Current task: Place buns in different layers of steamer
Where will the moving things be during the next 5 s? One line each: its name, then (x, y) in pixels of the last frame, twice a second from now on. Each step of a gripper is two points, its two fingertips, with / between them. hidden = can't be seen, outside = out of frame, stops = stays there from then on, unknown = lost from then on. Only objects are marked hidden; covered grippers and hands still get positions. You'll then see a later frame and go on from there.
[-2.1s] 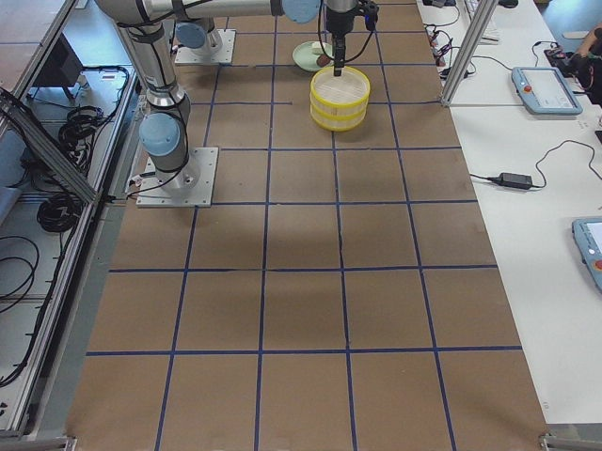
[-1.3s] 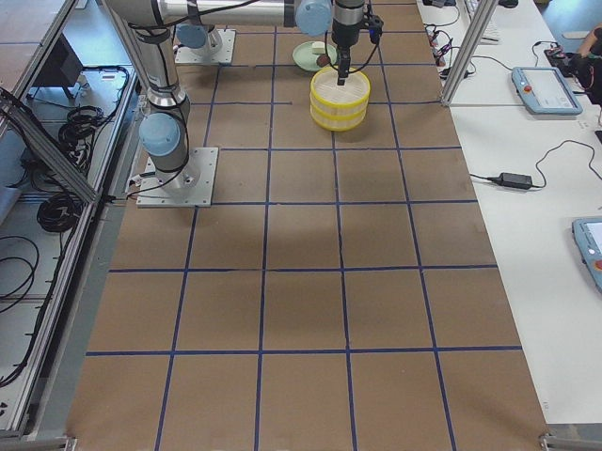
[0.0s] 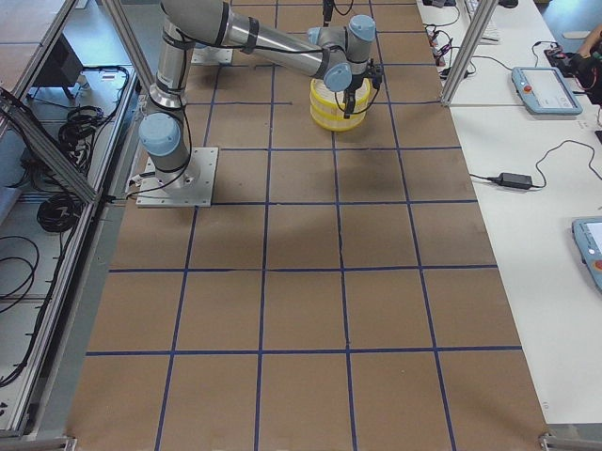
robot's left gripper: (324, 16)/(324, 27) (326, 30)/(326, 42) (322, 39)/(323, 51) (324, 43)/(324, 46) (325, 43)/(325, 46) (327, 38)/(328, 45) (325, 42)/(325, 44) (325, 39)/(326, 45) (321, 37)/(323, 49) (320, 41)/(321, 50) (322, 43)/(322, 44)
robot's right gripper: (346, 102)/(346, 117) (344, 108)/(345, 113) (341, 104)/(341, 105) (339, 107)/(339, 109) stops

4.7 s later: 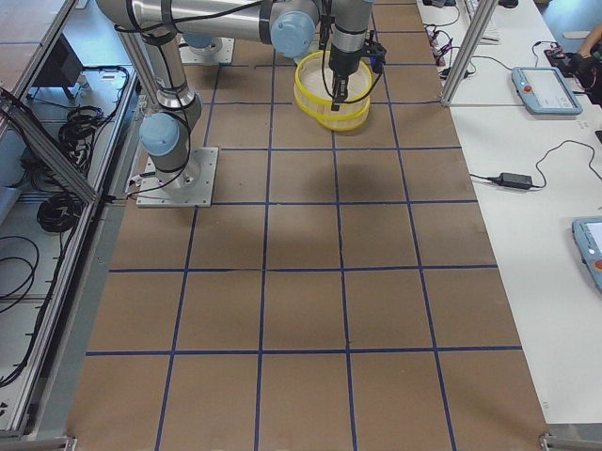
yellow steamer layer: (333, 86) (333, 86) (333, 86) (333, 86) (333, 86) (333, 85) (334, 85) (337, 83) (341, 83) stops
robot's left gripper: (320, 44)/(320, 48) (326, 38)/(326, 39) (340, 37)/(340, 38) (347, 68)/(347, 68) (347, 76)/(349, 81) (346, 70)/(349, 79) (346, 69)/(348, 79) (351, 46)/(352, 57) (341, 34)/(341, 44) (330, 38)/(331, 49) (327, 43)/(330, 54)
robot's right gripper: (335, 108)/(335, 110) (335, 108)/(335, 110) (335, 108)/(335, 110) (335, 108)/(335, 110) (335, 108)/(335, 110) (335, 107)/(335, 109) (335, 107)/(335, 108) (338, 105)/(338, 107) (346, 93)/(346, 94) (344, 98)/(344, 100) (343, 104)/(343, 105)

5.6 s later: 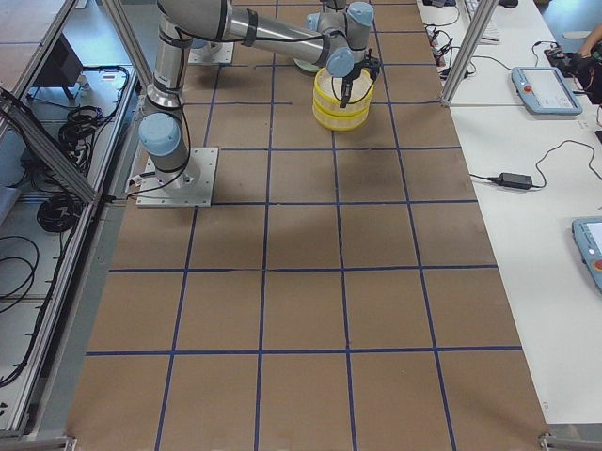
brown bun: hidden hidden hidden hidden hidden hidden hidden (338, 40) (340, 47) (342, 57) (344, 67)
robot's left gripper: (323, 53)/(327, 62) (327, 56)/(328, 57) (332, 44)/(332, 45) (334, 41)/(335, 42) (337, 32)/(338, 33) (337, 30)/(338, 31) (337, 31)/(338, 32) (338, 37)/(339, 38) (340, 47)/(341, 47) (343, 58)/(345, 58) (339, 56)/(350, 61)
robot's right gripper: (342, 105)/(342, 107) (342, 106)/(342, 107) (341, 107)/(341, 108) (342, 107)/(342, 108) (341, 107)/(341, 110) (345, 99)/(345, 111) (350, 83)/(348, 100) (329, 47)/(325, 67) (325, 51)/(323, 70) stops

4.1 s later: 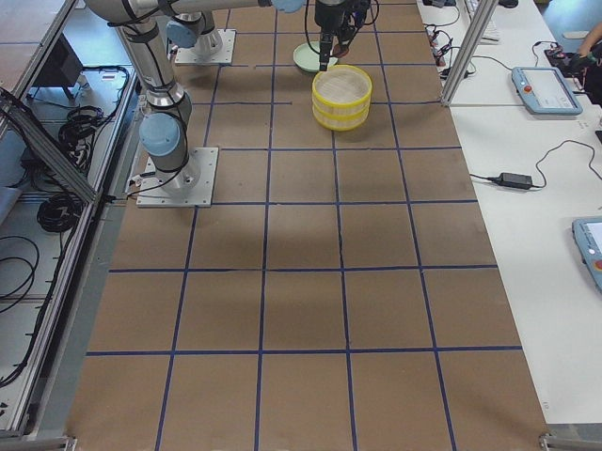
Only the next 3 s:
brown bun: (340, 50) (343, 60) (345, 70) (347, 79) stops
robot's left gripper: (342, 51)/(343, 51) (342, 58)/(346, 60) (339, 53)/(352, 59) (339, 31)/(344, 40) outside/(334, 5) outside outside

